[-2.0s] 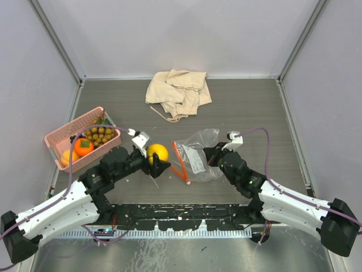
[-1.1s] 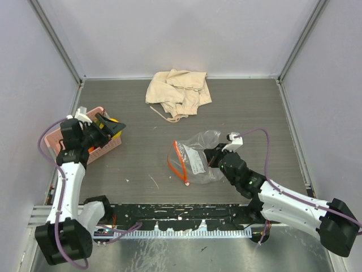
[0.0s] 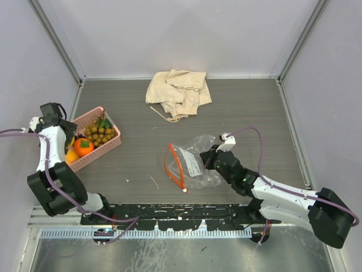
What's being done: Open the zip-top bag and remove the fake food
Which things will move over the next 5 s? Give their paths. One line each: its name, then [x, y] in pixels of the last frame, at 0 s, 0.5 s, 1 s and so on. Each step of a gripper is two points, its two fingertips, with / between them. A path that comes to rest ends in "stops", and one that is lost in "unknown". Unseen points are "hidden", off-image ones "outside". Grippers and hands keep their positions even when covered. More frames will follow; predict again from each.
robot's left gripper: [66, 151]/[72, 134] [67, 152]/[73, 132] [78, 140]/[86, 121] [127, 136]/[139, 128] [142, 143]/[149, 137] [158, 153]/[167, 152] [164, 160]/[175, 162] [164, 162]/[178, 164] [167, 164]/[180, 166] [173, 165]/[183, 167] [167, 163]/[177, 165]

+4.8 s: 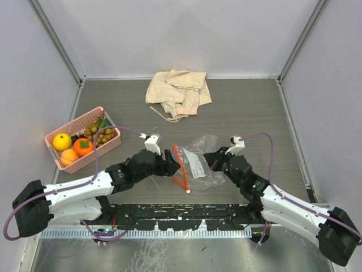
clear zip-top bag with orange zipper: [197, 164] [186, 150] [174, 136] [162, 122] [158, 124] [155, 126] stops
robot's left gripper: [168, 163]/[180, 165] [172, 162]/[175, 163] [166, 152]/[166, 152] [143, 126]/[144, 126] [126, 131]/[142, 121] [132, 132]/[145, 127] [133, 133]/[145, 131] [122, 129]/[138, 131] [124, 133]/[140, 134] stops
robot's right gripper: [205, 154]/[205, 154] [205, 155]/[205, 155] [197, 157]/[209, 155] [198, 160]/[210, 156] [198, 162]/[211, 157] [200, 162]/[214, 156] [208, 135]/[228, 132] [220, 121]/[243, 124] [226, 120]/[250, 123] [227, 120]/[252, 121] [228, 120]/[252, 121]

